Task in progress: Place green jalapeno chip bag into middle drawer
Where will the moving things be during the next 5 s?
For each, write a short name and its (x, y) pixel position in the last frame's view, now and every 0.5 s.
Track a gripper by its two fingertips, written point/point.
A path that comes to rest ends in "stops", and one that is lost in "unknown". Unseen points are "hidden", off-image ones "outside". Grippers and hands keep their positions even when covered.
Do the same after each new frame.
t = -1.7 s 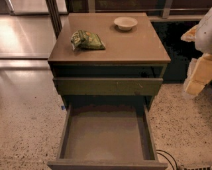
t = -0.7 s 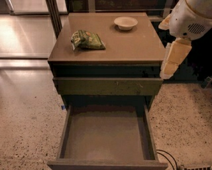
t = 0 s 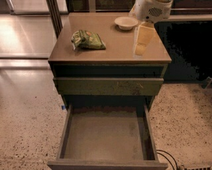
robot gripper: (130, 15)/(137, 57) (120, 13)/(127, 54) (113, 12)/(120, 50) (108, 11)/(116, 46) (99, 10)/(108, 44) (94, 9)/(103, 42) (91, 9)/(99, 43) (87, 13)/(96, 46) (79, 21)/(88, 51) (76, 28)/(85, 55) (73, 35)/(81, 58)

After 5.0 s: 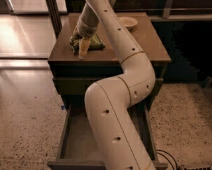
green jalapeno chip bag: (86, 42) (86, 42) (85, 41) (86, 35) (95, 14) (107, 4) (98, 9) (85, 17) (86, 29) (87, 46) (89, 63)
robot gripper: (73, 35)/(81, 58) (74, 35)/(80, 51) (75, 35)/(78, 44) (77, 29)/(78, 33) (84, 7)/(87, 12) outside outside (78, 7)/(77, 13) (77, 18)/(78, 26) (77, 34)/(79, 45) (76, 51)/(80, 64)

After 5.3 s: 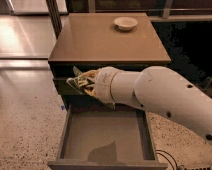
green jalapeno chip bag: (92, 89) (91, 89) (88, 89) (92, 102) (95, 116) (98, 123) (99, 126) (101, 129) (103, 130) (104, 131) (105, 135)
robot gripper: (81, 76)/(84, 89) (80, 77)/(84, 90) (77, 77)/(81, 91) (82, 92)/(85, 104) (86, 107)/(89, 118) (91, 115)/(93, 125) (92, 117)/(94, 128) (95, 121)/(97, 132) (97, 123)/(99, 132) (99, 125)/(100, 133) (100, 128)/(101, 136)

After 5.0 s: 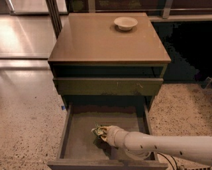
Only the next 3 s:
green jalapeno chip bag: (105, 135) (105, 135) (107, 134) (107, 134) (107, 134) (107, 136) (106, 141)
robot gripper: (100, 128)/(101, 136) (101, 128)/(102, 136) (102, 127)/(103, 135) (102, 127)/(103, 135) (102, 127)/(103, 135) (104, 124)/(104, 138) (108, 115)/(105, 147)

